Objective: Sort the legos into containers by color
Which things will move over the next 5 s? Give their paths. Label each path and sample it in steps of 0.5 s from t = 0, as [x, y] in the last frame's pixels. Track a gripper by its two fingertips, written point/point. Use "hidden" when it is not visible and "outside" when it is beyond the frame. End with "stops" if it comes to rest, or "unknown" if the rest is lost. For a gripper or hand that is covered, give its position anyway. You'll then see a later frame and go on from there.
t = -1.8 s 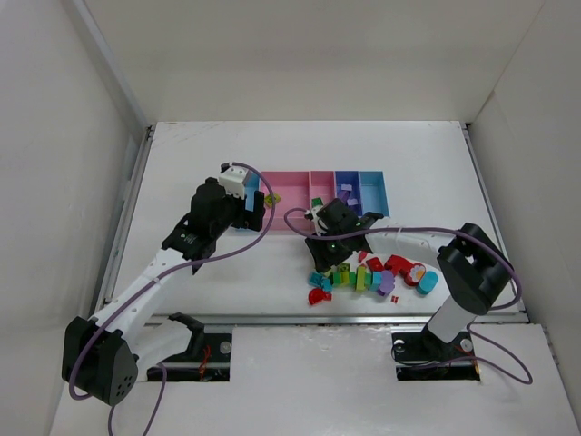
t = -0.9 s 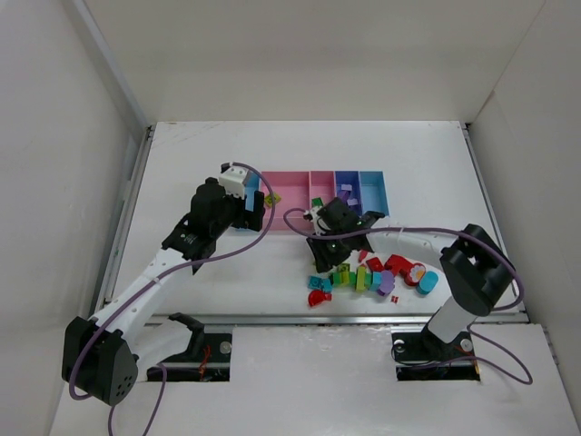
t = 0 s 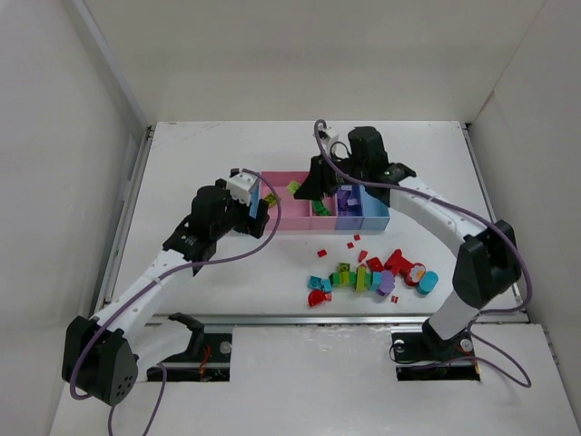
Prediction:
pale lime sloped piece: [293, 187] [285, 198] [278, 209] [273, 214] [273, 214] [273, 214] [273, 214] [273, 214] hidden hidden hidden
dark green square brick: [332, 279] [332, 279] [332, 279] [332, 279] hidden hidden hidden [316, 257] hidden hidden hidden
lime oblong brick: [341, 278] [341, 278] [341, 278] [341, 278] [343, 280] [344, 283] [340, 277] [328, 254] [322, 223] stops
small green brick: [352, 279] [352, 279] [352, 279] [352, 279] [353, 280] [353, 282] [348, 276] [338, 262] hidden hidden hidden
robot's left gripper: [241, 201]/[268, 216] [235, 199]/[263, 212] [233, 198]/[262, 212] [243, 199]/[269, 216] [245, 199]/[271, 216] [244, 200]/[270, 217] [244, 201]/[270, 219] [267, 215]/[278, 247] [299, 206]/[298, 242] [303, 220]/[302, 235] [302, 221]/[301, 233]
robot's right gripper: [295, 195]/[300, 191] [286, 178]/[295, 176] [280, 186]/[304, 178] [327, 222]/[355, 212] [335, 274]/[352, 267] [334, 287]/[354, 278] [331, 287]/[348, 278] [314, 254]/[332, 245] [303, 230]/[321, 221] [300, 231]/[317, 222] [298, 234]/[318, 221]

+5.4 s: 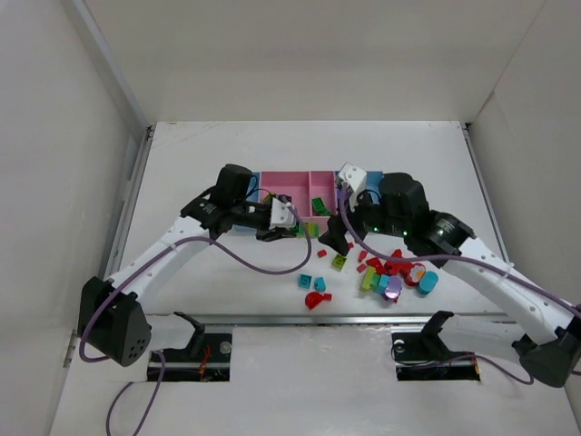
dark green square brick: [300, 230] [300, 227] [300, 220] [314, 188] hidden [322, 186] [322, 186] [322, 186] [322, 186] [322, 186] hidden
lime oblong brick: [309, 230] [309, 232] [308, 230] [333, 223] [350, 204] [342, 196] [325, 198] [311, 202] [308, 208] stops
small green brick: [316, 231] [316, 234] hidden hidden hidden hidden hidden hidden [316, 205] [316, 205] hidden
robot's left gripper: [298, 223]/[297, 235] [305, 223]/[303, 235] [302, 218]/[301, 229] [314, 184]/[318, 192] [314, 184]/[325, 195] [319, 197]/[321, 219] [316, 190]/[311, 218] [312, 195]/[307, 217] [311, 198]/[305, 220] [311, 207]/[308, 217] [310, 207]/[308, 218]
robot's right gripper: [317, 238]/[334, 211] [310, 239]/[318, 214] [308, 233]/[312, 222] [336, 223]/[345, 216] [355, 203]/[366, 200] [342, 201]/[351, 195] [314, 205]/[319, 196] [309, 210]/[314, 200] [309, 216]/[314, 206] [307, 218]/[312, 209] [306, 225]/[314, 207]

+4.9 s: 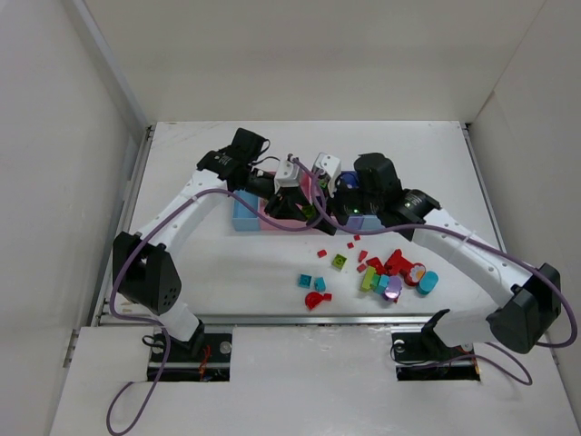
lime oblong brick: [309, 212] [307, 207] [290, 184] [274, 176] [276, 200] [281, 210] hidden [281, 210] stops
small green brick: hidden [313, 209] hidden hidden [327, 200] stops
robot's left gripper: [311, 207]/[308, 218] [308, 206]/[306, 216] [295, 187]/[296, 194] [278, 172]/[285, 176] [272, 183]/[287, 192] [264, 170]/[281, 201] [297, 222]/[287, 256] [311, 269]/[294, 293] [311, 277]/[306, 286] [287, 222]/[289, 232] [242, 190]/[250, 195]
robot's right gripper: [305, 224]/[313, 206] [308, 221]/[313, 212] [313, 210]/[318, 202] [320, 199]/[326, 194] [319, 199]/[333, 188] [330, 185]/[354, 168] [345, 190]/[377, 178] [356, 205]/[389, 196] [357, 212]/[390, 203] [363, 202]/[398, 196] [364, 193]/[400, 188]

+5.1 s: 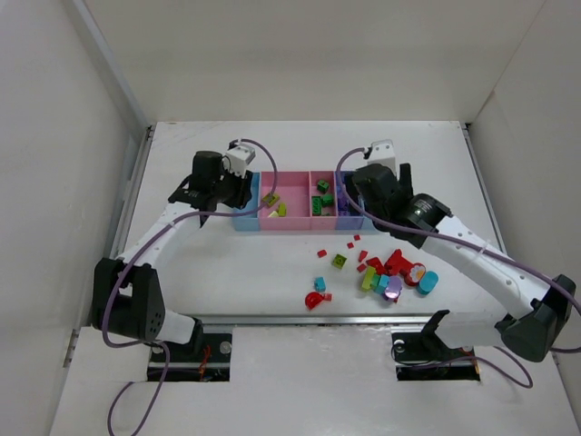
small teal brick: [320, 284] [320, 284] [320, 284] hidden hidden [306, 263] hidden hidden [247, 202] hidden [247, 202]
robot's left gripper: [241, 191]/[250, 195] [234, 190]/[243, 194] [235, 196]/[247, 201] [237, 193]/[250, 199] [235, 194]/[249, 201] [232, 193]/[246, 200] [202, 188]/[217, 191] [181, 189]/[213, 187] [211, 188]/[237, 200] [299, 247]/[294, 283] [313, 286]/[307, 320]
robot's right gripper: [359, 196]/[395, 190] [337, 231]/[368, 219] [324, 260]/[350, 247] [317, 278]/[341, 264] [316, 289]/[329, 280] [310, 270]/[312, 269] [246, 204]/[249, 202] [244, 199]/[247, 197] [242, 196]/[265, 184] [308, 202]/[336, 194] [336, 228]/[366, 224]

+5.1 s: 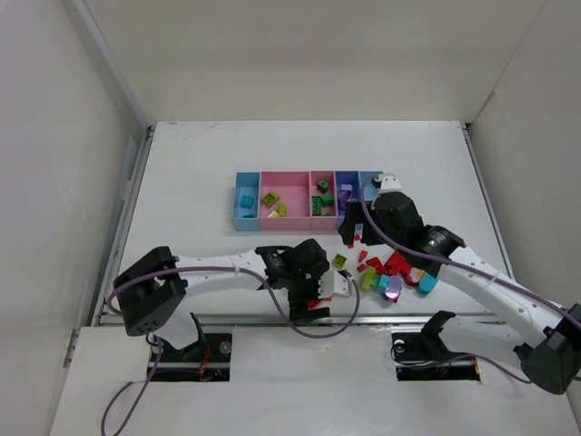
red rounded piece: [313, 300] hidden hidden hidden hidden hidden [372, 213] [372, 214] [372, 214] hidden hidden
robot's left gripper: [312, 288]/[311, 321] [318, 282]/[322, 293] [316, 283]/[320, 293] [354, 203]/[360, 213] [369, 188]/[376, 195] [374, 183]/[382, 190] [370, 183]/[385, 197] [317, 169]/[333, 181] [295, 209]/[300, 229] [274, 218]/[280, 236] [260, 215]/[270, 232]
robot's right gripper: [340, 228]/[369, 226] [346, 227]/[377, 225] [349, 227]/[380, 223] [379, 191]/[411, 196] [402, 185]/[435, 194] [402, 204]/[435, 212] [396, 214]/[429, 221] [394, 231]/[423, 245] [369, 235]/[397, 239] [332, 261]/[356, 248] [332, 263]/[348, 252]

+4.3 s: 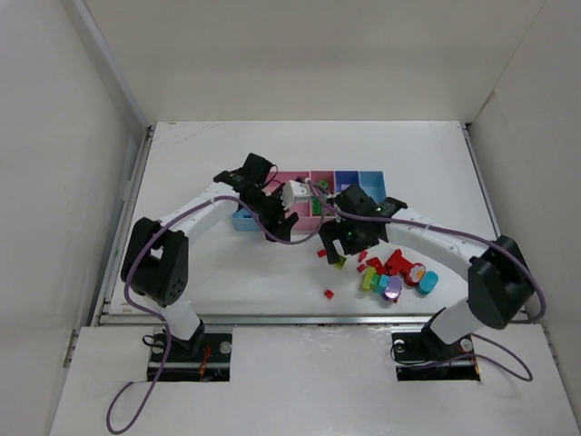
lime square brick: [339, 262] [339, 261] [340, 261] hidden hidden hidden hidden hidden [298, 200] hidden hidden
robot's left gripper: [285, 221]/[290, 240] [262, 216]/[271, 233] [259, 214]/[269, 230] [257, 213]/[267, 229] [242, 212]/[255, 230] [272, 225]/[281, 247] [316, 236]/[323, 257] [324, 245]/[330, 258] [321, 246]/[326, 258] [326, 246]/[328, 250] [383, 199]/[385, 203]
robot's right gripper: [330, 261]/[356, 250] [331, 264]/[351, 252] [333, 264]/[341, 258] [322, 241]/[331, 236] [277, 190]/[287, 186] [274, 188]/[296, 180] [329, 178]/[355, 177] [342, 174]/[368, 174] [347, 172]/[374, 172] [356, 168]/[383, 168] [397, 157]/[426, 167]

